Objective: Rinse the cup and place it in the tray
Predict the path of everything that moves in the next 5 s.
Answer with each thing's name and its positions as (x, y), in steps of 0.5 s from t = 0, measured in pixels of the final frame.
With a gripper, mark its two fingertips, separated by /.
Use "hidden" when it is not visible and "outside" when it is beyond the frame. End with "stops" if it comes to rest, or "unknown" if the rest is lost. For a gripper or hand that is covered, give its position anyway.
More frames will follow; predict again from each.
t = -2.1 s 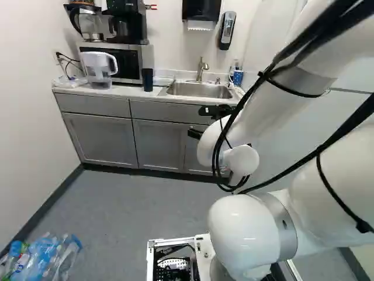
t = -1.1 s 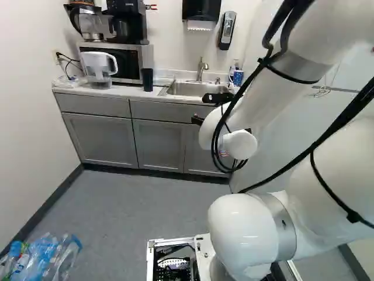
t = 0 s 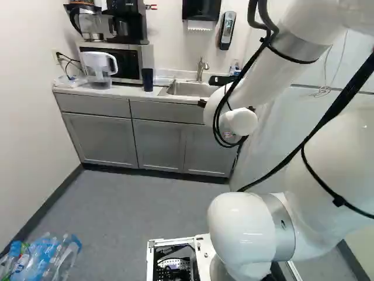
black robot gripper: (200, 102)/(228, 106) (202, 98)/(230, 101) (202, 92)/(230, 95) (202, 86)/(230, 90) (202, 81)/(230, 85) (202, 76)/(230, 80) (202, 71)/(230, 75) (202, 67)/(230, 70) (202, 63)/(230, 66) stops

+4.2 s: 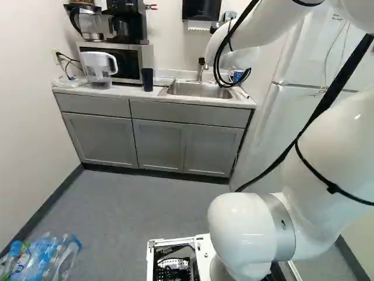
dark blue cup: (147, 80) (146, 81) (145, 82) (143, 83) (148, 84) (153, 85) (157, 87) (156, 89) (156, 91) stops
metal faucet handle: (202, 61) (202, 61) (202, 61) (202, 61) hidden hidden hidden hidden (231, 68) stops

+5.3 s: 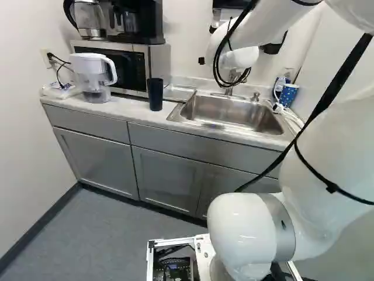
black robot gripper: (202, 61)/(230, 64) (203, 61)/(230, 64) (204, 60)/(231, 64) (206, 61)/(232, 65) (208, 62)/(232, 66) (209, 64)/(233, 67) (210, 64)/(233, 67) (211, 64)/(234, 67) (211, 62)/(234, 65) (213, 59)/(235, 61) (212, 57)/(235, 60)

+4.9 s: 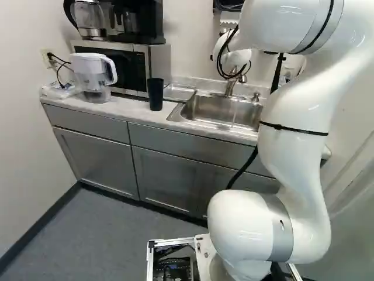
black robot gripper: (213, 57)/(236, 60) (209, 57)/(233, 60) (204, 60)/(228, 64) (201, 70)/(226, 73) (201, 80)/(227, 83) (206, 87)/(232, 90) (214, 89)/(240, 92) (219, 90)/(244, 93) (217, 90)/(242, 93) (210, 90)/(236, 93) (201, 91)/(227, 94)

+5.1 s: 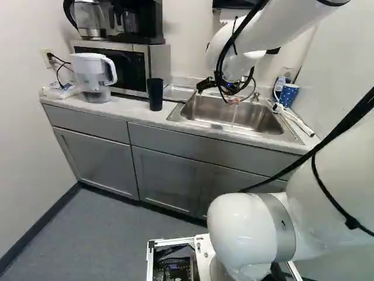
black robot gripper: (199, 91)/(225, 94) (190, 91)/(216, 94) (180, 91)/(206, 94) (170, 91)/(196, 94) (160, 92)/(186, 94) (153, 92)/(179, 94) (149, 92)/(175, 95) (145, 94)/(171, 96) (144, 96)/(169, 98) stops

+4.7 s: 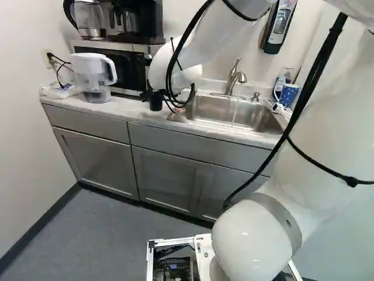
dark blue cup: (155, 94) (155, 94) (155, 94) (155, 94) (155, 94) (156, 93) (160, 86) (166, 81) (175, 78) (183, 78) (192, 78)
black robot gripper: (143, 98)/(167, 100) (143, 96)/(167, 99) (143, 95)/(167, 97) (144, 94)/(166, 97) (147, 94)/(164, 96) (148, 92)/(164, 94) (152, 86)/(168, 88) (159, 81)/(175, 82) (167, 78)/(183, 79) (176, 77)/(192, 79) (185, 77)/(200, 79)

